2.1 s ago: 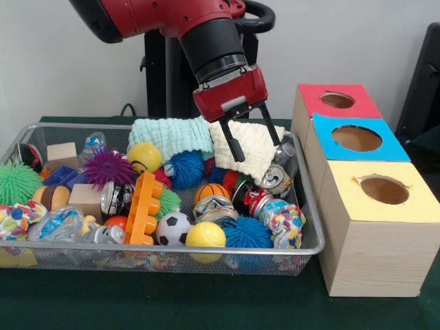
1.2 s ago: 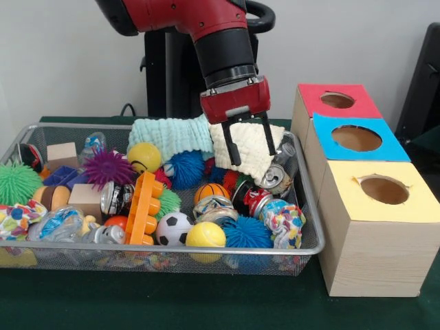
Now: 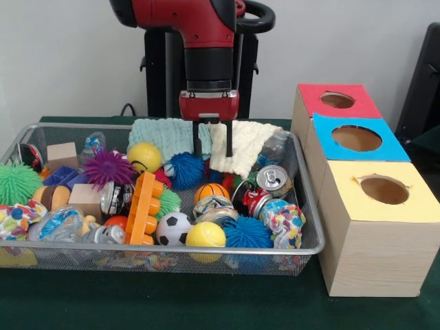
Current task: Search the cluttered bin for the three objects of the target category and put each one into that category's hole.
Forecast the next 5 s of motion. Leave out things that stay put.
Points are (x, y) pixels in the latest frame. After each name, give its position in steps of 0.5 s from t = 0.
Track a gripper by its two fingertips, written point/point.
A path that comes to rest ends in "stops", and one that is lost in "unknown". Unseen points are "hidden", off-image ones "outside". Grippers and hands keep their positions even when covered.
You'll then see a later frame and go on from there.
light blue cloth: (170, 138) (170, 138) (168, 137) (166, 136) (162, 135) (160, 132) (159, 131) (157, 131) stops
yellow smiley ball: (144, 159) (144, 159) (143, 159) (140, 158) (136, 157) (128, 155) (122, 154) (119, 153) (117, 152) (117, 153) (123, 157)
blue spiky ball: (184, 170) (184, 170) (182, 168) (178, 167) (173, 165) (166, 160) (160, 158) (157, 156) (155, 154) (157, 155) (163, 157)
gripper: (221, 156)/(199, 156) (211, 159)/(189, 158) (206, 157)/(184, 156) (196, 158)/(175, 156) (179, 158)/(157, 154) (164, 151)/(143, 147) (156, 148)/(135, 144) (151, 146)/(129, 140) (145, 143)/(123, 138) (136, 139)/(114, 134) (119, 135)/(97, 130)

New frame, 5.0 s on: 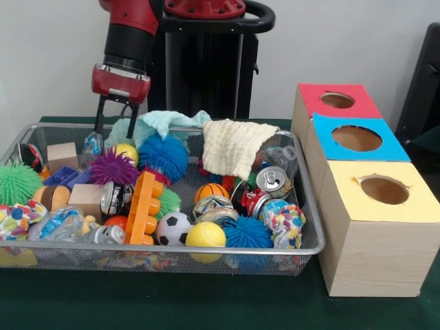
gripper: (122, 135)/(100, 131) (108, 131)/(85, 126) (116, 136)/(93, 131) (125, 141)/(100, 137) (122, 147)/(98, 145) (105, 159)/(80, 156) (101, 172)/(76, 168) (97, 178)/(70, 173) (104, 185)/(77, 181) (121, 212)/(92, 207) (112, 226)/(83, 221)

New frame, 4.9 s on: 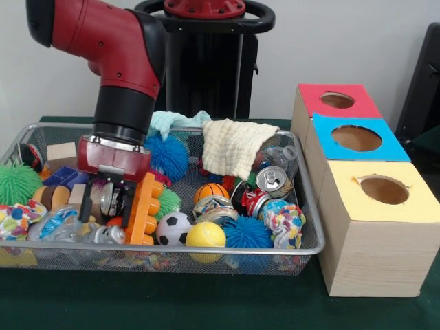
orange toy brick: (143, 214) (148, 216) (146, 216) (146, 216) (147, 215) (151, 213) (152, 212) (150, 213) (149, 213) (148, 215) (144, 220)
green spiky ball: (161, 205) (164, 205) (163, 205) (162, 205) (163, 205) (165, 204) (165, 204) (164, 204) (164, 204) (164, 205) (167, 211)
gripper: (120, 222)/(91, 217) (116, 237)/(87, 232) (106, 260)/(77, 256) (104, 264)/(76, 260) (104, 264)/(76, 260) (108, 261)/(80, 257) (114, 258)/(86, 254) (114, 250)/(86, 246) (115, 223)/(88, 220) (123, 210)/(97, 207) (128, 220)/(103, 217)

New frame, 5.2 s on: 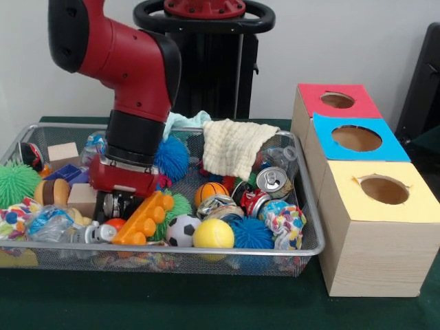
orange toy brick: (143, 222) (162, 225) (162, 223) stops
crushed black can: (119, 203) (122, 208) (118, 206) (118, 207) (117, 207) (116, 208) (113, 209) (108, 212) (99, 212) (92, 213) (87, 219)
wooden cube: (84, 199) (84, 200) (84, 199) (83, 198) (83, 198) (82, 198) (81, 197) (78, 196) (74, 194) (72, 194) (69, 195)
green spiky ball: (168, 214) (173, 200) (172, 197) (172, 197) (172, 198) (172, 198) (171, 199) (169, 200) (167, 200) (164, 200) (161, 198)
gripper: (121, 233)/(97, 230) (120, 237)/(98, 233) (116, 235)/(96, 229) (112, 237)/(94, 228) (111, 237)/(93, 228) (110, 237)/(92, 228) (105, 239)/(86, 229) (98, 241)/(80, 229) (85, 240)/(68, 228) (69, 233)/(69, 233) (48, 227)/(48, 227)

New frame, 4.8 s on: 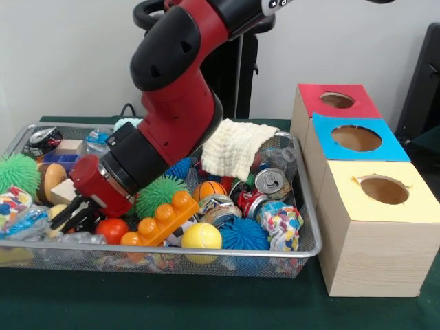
purple spiky ball: hidden hidden (115, 173) (115, 169) (114, 171) (117, 173) (120, 178) (115, 192) (112, 194) (109, 196) (107, 199)
crushed black can: (85, 217) (89, 221) (87, 218) (74, 223) (74, 223) (74, 223) (74, 223) (73, 223) (75, 225) (70, 225) (69, 224)
wooden cube: (69, 195) hidden hidden (87, 191) (85, 192) (84, 192) (84, 192) (79, 195) (74, 196) stops
red ball: (112, 232) (128, 225) (118, 230) (120, 228) (115, 230) stops
gripper: (56, 229)/(56, 229) (42, 224)/(42, 224) (40, 224)/(40, 224) (39, 211)/(39, 211) (59, 178)/(59, 178) (98, 157)/(98, 157) (117, 171)/(117, 171) (107, 199)/(107, 199) (92, 212)/(92, 212) (84, 216)/(84, 216) (85, 222)/(85, 222)

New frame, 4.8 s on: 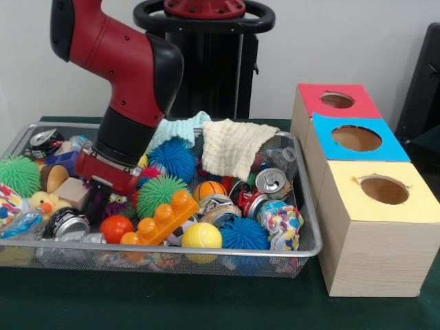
purple spiky ball: (108, 197) (106, 200) (101, 206) (100, 206) (103, 205) (107, 197) (108, 195) stops
crushed black can: (68, 225) (71, 222) (54, 217) (52, 216) (55, 216) (60, 219) stops
red ball: (116, 230) (116, 230) (140, 225) (135, 225) (139, 225) (144, 225) (129, 223) stops
gripper: (84, 219)/(84, 219) (88, 228)/(88, 228) (95, 239)/(72, 228) (95, 240)/(71, 229) (100, 238)/(77, 227) (108, 235)/(85, 224) (105, 220)/(80, 207) (104, 209)/(78, 195) (105, 213)/(80, 200) (98, 217)/(75, 205) (87, 210)/(64, 197)

